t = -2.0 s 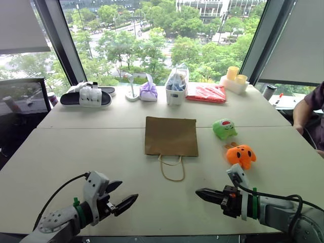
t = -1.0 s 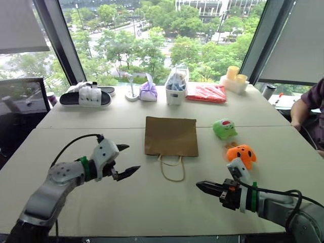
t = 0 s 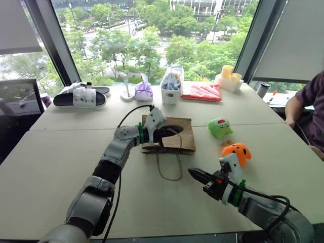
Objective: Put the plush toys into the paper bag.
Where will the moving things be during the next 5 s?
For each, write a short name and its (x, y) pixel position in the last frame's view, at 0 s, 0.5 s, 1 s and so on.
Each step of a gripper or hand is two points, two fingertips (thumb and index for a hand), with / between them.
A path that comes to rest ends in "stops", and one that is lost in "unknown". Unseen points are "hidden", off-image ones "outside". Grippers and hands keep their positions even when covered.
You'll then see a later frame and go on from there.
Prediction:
brown paper bag: (168, 136) (172, 137) (173, 138) (172, 135) (173, 136) (175, 137) (175, 137) (175, 135) (175, 137) (176, 138) (178, 139)
orange plush toy: (236, 153) (234, 153) (233, 152) (232, 152) (232, 152) (233, 152) (226, 148) (219, 143) (189, 139) (179, 137) (180, 140)
left gripper: (183, 128)/(183, 129) (190, 111)/(190, 113) (193, 104)/(192, 106) (198, 93)/(198, 94) (194, 98)/(194, 99) (193, 104)/(193, 105) (191, 103)/(191, 104) (189, 102)/(188, 103) (200, 102)/(199, 103) (186, 79)/(186, 81) (186, 94)/(186, 95)
right gripper: (188, 170)/(189, 169) (176, 149)/(177, 148) (168, 147)/(170, 146) (168, 149)/(170, 148) (186, 144)/(195, 143) (216, 130)/(234, 130) (216, 142)/(231, 139) (211, 146)/(218, 141) (183, 142)/(190, 137) (177, 142)/(184, 133) (217, 96)/(232, 92)
human hand on the left: (294, 126)/(291, 127) (291, 124)/(288, 126) (291, 124)/(288, 126) (290, 123)/(287, 126) (293, 125)/(290, 129) (299, 129)/(296, 134) (299, 127)/(298, 133) (302, 127)/(302, 135) (301, 127)/(303, 135) (300, 126)/(303, 136) outside
human hand on the right: (309, 146)/(315, 153) (306, 144)/(313, 152) (305, 143)/(312, 151) (305, 144)/(312, 152) (303, 141)/(310, 149) (300, 137)/(305, 143) outside outside outside outside outside

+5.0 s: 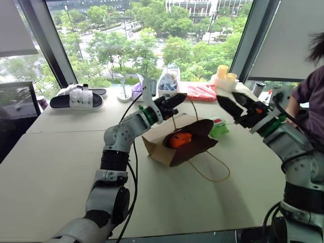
brown paper bag: (178, 139) (177, 139) (176, 138) (175, 135) (177, 135) (178, 135) (179, 135) (180, 136) (185, 136) (191, 132) (191, 132)
green plush toy: (216, 127) (214, 127) (222, 121) (219, 124) (190, 134) (182, 136) (173, 138) (172, 140) (176, 139) (179, 136) (180, 136)
left gripper: (186, 94)/(186, 95) (183, 94)/(183, 96) (181, 95)/(181, 96) (180, 86)/(181, 88) (184, 87)/(184, 88) (180, 85)/(181, 87) (177, 84)/(178, 85) (178, 86)/(179, 87) (179, 86)/(180, 87) (179, 82)/(180, 84) (181, 87)/(181, 88)
right gripper: (217, 96)/(232, 92) (206, 133)/(213, 119) (215, 126)/(222, 114) (219, 128)/(225, 122) (199, 140)/(204, 133) (211, 147)/(216, 143) (224, 154)/(227, 153) (219, 157)/(221, 156) (219, 139)/(220, 138) (222, 112)/(224, 111) (224, 117)/(225, 117)

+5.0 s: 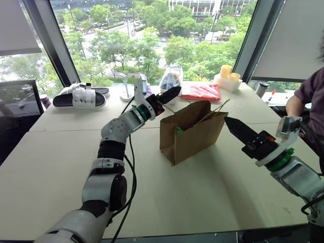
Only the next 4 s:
brown paper bag: (191, 132) (186, 131) (181, 131) (184, 131) (184, 132) (187, 133) (196, 134) (191, 142) (192, 139)
left gripper: (181, 87)/(181, 88) (175, 107)/(175, 108) (156, 106)/(157, 107) (157, 119)/(170, 131) (169, 129)/(182, 141) (179, 133)/(183, 137) (181, 133)/(182, 134) (171, 135)/(173, 139) (167, 130)/(172, 146)
right gripper: (224, 117)/(225, 117) (204, 143)/(205, 142) (194, 143)/(195, 142) (182, 136)/(183, 135) (179, 135)/(180, 134) (182, 133)/(184, 132) (193, 144)/(195, 143) (201, 166)/(202, 165) (199, 167)/(200, 166)
human hand on the left: outside (298, 123)/(296, 128) (291, 120)/(289, 125) (296, 122)/(293, 127) (294, 122)/(291, 127) (295, 125)/(295, 130) stops

